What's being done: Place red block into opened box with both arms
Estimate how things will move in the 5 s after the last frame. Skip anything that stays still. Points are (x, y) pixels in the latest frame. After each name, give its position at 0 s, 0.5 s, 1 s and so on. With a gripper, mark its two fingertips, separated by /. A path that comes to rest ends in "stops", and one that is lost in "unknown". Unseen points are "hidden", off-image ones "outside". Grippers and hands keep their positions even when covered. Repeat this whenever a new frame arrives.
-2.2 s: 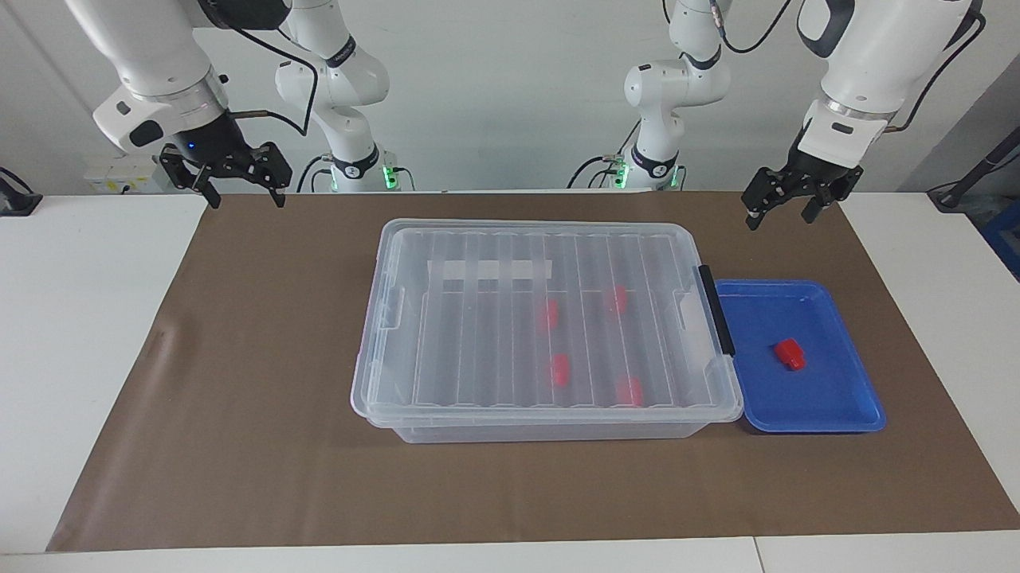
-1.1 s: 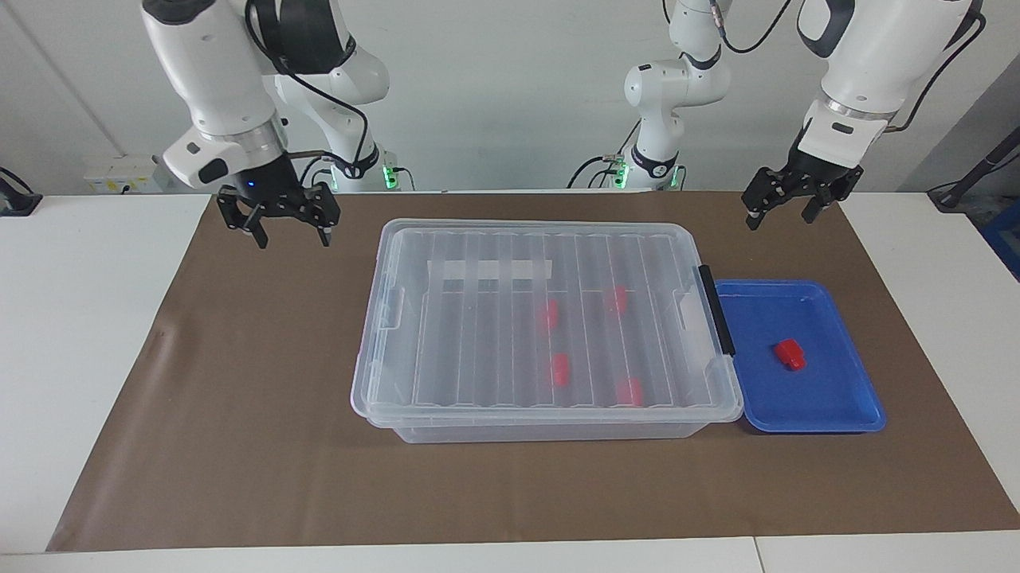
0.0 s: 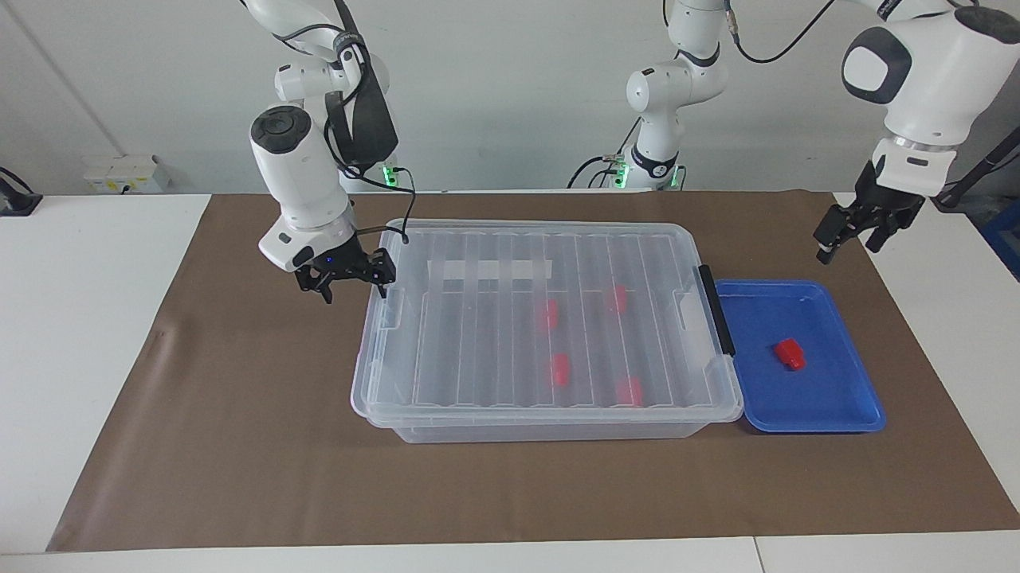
clear plastic lid: (542, 315) (537, 315) (509, 316) (486, 317) (466, 317) (443, 317) (434, 316) (426, 315) stops
red block: (789, 353) (789, 353) (789, 353) (789, 353) (790, 353) (809, 341) (796, 308) (749, 293) (692, 310) (654, 329) (639, 340)
robot's left gripper: (827, 261)/(872, 251) (799, 317)/(840, 308) (775, 347)/(812, 338) (776, 355)/(813, 346) (786, 356)/(801, 353) (806, 343)/(820, 339) (812, 294)/(826, 287) (716, 295)/(728, 286) (662, 322)/(674, 314) (646, 334)/(658, 327) (629, 351)/(642, 345)
robot's right gripper: (332, 300)/(382, 295) (322, 303)/(373, 299) (297, 305)/(349, 304) (268, 305)/(320, 307) (243, 301)/(295, 306) (229, 298)/(281, 304) (220, 297)/(273, 304) (207, 295)/(262, 301) (200, 284)/(256, 290) (201, 229)/(258, 235) (207, 215)/(265, 219)

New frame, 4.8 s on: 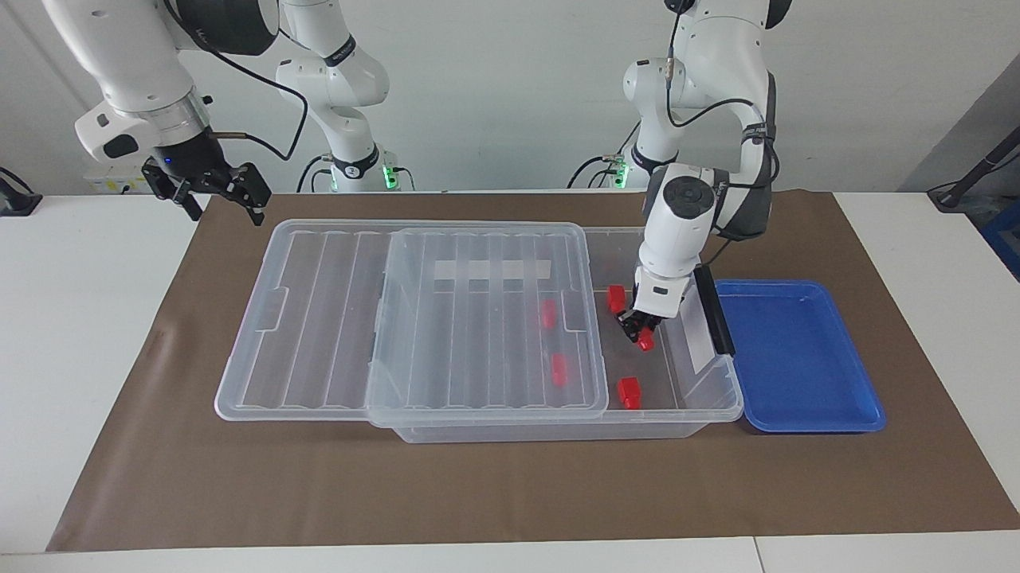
robot's left gripper: (630, 346)/(643, 340) (627, 353)/(642, 346) (617, 356)/(650, 336) (631, 343)/(659, 316) (654, 339)/(668, 304) (714, 310)/(730, 272) (760, 274)/(806, 252) (809, 224)/(861, 213) (794, 223)/(847, 214) (773, 226)/(828, 220) (781, 226)/(836, 220)

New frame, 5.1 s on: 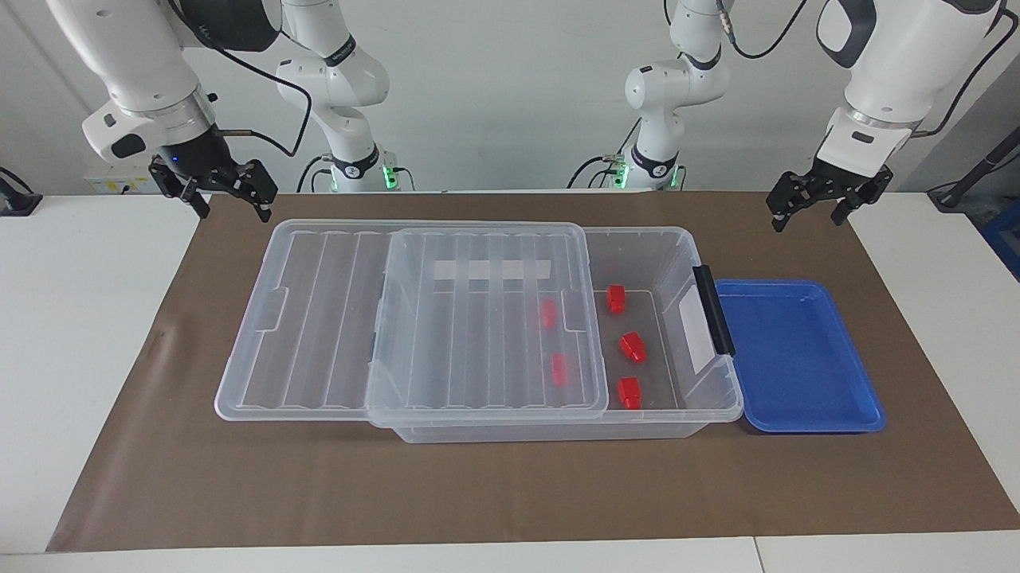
clear plastic lid: (421, 314) (421, 314) (421, 314) (421, 314) (421, 314) (442, 314) (478, 315) (508, 315) (524, 315) (532, 315) (539, 315)
robot's right gripper: (208, 214)/(265, 218) (205, 214)/(262, 218) (173, 256)/(192, 255) (207, 315)/(208, 315) (232, 324)/(233, 324) (259, 326)/(260, 325) (298, 327)/(298, 327) (327, 326)/(327, 326) (346, 323)/(347, 323) (356, 321)/(357, 321) (359, 321)/(360, 321)

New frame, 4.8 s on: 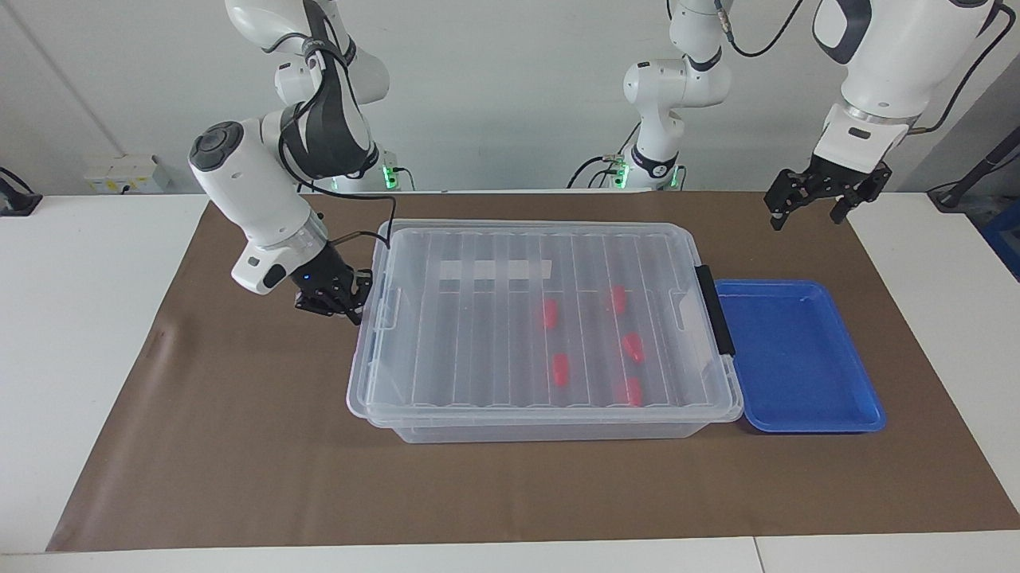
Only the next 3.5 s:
robot's right gripper: (359, 321)/(360, 321) (360, 321)/(360, 320) (314, 319)/(314, 319) (268, 261)/(291, 260) (224, 211)/(282, 211) stops

